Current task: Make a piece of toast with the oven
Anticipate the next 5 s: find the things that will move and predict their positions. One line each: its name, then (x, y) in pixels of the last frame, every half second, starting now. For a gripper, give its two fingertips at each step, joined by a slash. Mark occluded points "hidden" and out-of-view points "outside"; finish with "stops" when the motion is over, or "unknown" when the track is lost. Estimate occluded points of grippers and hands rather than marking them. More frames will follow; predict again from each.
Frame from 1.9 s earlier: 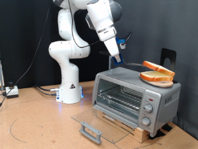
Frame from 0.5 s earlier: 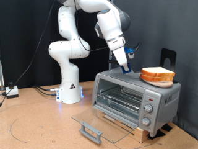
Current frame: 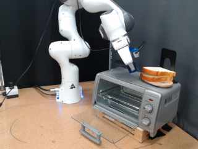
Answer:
slice of bread: (159, 71) (160, 69) (155, 65) (144, 62) (133, 63) (118, 64) (106, 69) (102, 80) (101, 93) (110, 95) (121, 95)
fork with blue grip block: (135, 68) (136, 68) (132, 67) (121, 63) (109, 63) (95, 63) (83, 67) (80, 77) (79, 88) (88, 92) (100, 92)
gripper: (133, 70)/(133, 68) (135, 69)/(135, 67) (130, 69)/(130, 67) (121, 65)/(121, 62) (109, 65)/(110, 63) (92, 65)/(95, 63) (76, 66)/(80, 64) (76, 77)/(80, 74) (74, 92)/(78, 88) (84, 94)/(86, 90) (98, 93)/(98, 90)

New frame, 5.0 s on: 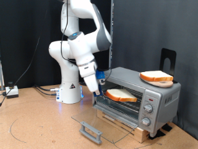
slice of bread: (121, 95) (129, 93) (130, 91) (124, 91) (120, 91) (118, 91) (118, 91) (123, 93) (129, 94) (130, 94) (129, 96)
fork with blue grip block: (100, 92) (110, 88) (112, 84) (107, 83) (102, 81) (100, 80) (98, 80) (103, 85) (109, 92) (106, 91) (95, 91)
gripper: (98, 93)/(98, 90) (110, 88)/(107, 87) (114, 85)/(110, 84) (108, 83)/(103, 83) (102, 81)/(98, 81) (100, 81)/(96, 81) (98, 81)/(94, 80) (99, 84)/(96, 83) (108, 92)/(106, 91) (108, 91)/(106, 89) (92, 93)/(91, 91)

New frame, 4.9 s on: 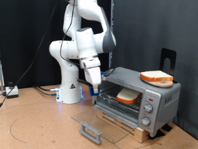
fork with blue grip block: (97, 91) (87, 91) (92, 78) (100, 67) (108, 61) (114, 62) (119, 65) (120, 70) stops
gripper: (96, 93)/(94, 91) (84, 92)/(84, 90) (90, 80)/(90, 79) (93, 68)/(93, 68) (112, 58)/(107, 58) (121, 58)/(116, 58) (120, 66)/(115, 64) (123, 65)/(115, 64) (126, 57)/(116, 57) (123, 53)/(113, 55) (107, 58)/(98, 58)

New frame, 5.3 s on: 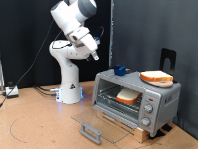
gripper: (97, 60)/(91, 60) (89, 63)/(85, 63) (88, 74)/(87, 71) (86, 78)/(89, 72) (84, 78)/(89, 71) (84, 81)/(93, 69) (80, 83)/(90, 70) (73, 93)/(84, 80) (71, 101)/(82, 87) (69, 109)/(79, 95) (67, 116)/(77, 101)

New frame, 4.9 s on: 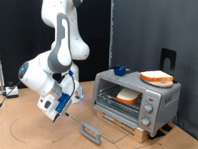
glass oven door with handle: (103, 125) (103, 125) (104, 122) (104, 117) (105, 113) (109, 107) (114, 102) (118, 99) stops
gripper: (68, 114)/(78, 99) (64, 123)/(74, 109) (74, 126)/(82, 112) (82, 116)/(88, 101) (83, 103)/(88, 87) (87, 95)/(91, 80) (92, 86)/(95, 71) (99, 83)/(103, 68) (94, 87)/(99, 72) (85, 90)/(92, 75) (87, 93)/(93, 76)

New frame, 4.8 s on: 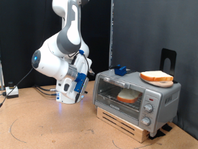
gripper: (86, 92)/(93, 76) (88, 96)/(93, 78) (93, 98)/(97, 80) (98, 103)/(101, 84) (114, 107)/(116, 87) (121, 113)/(123, 93) (119, 119)/(120, 100) (127, 130)/(127, 111) (136, 134)/(136, 116) (146, 132)/(146, 114) (147, 129)/(147, 116)

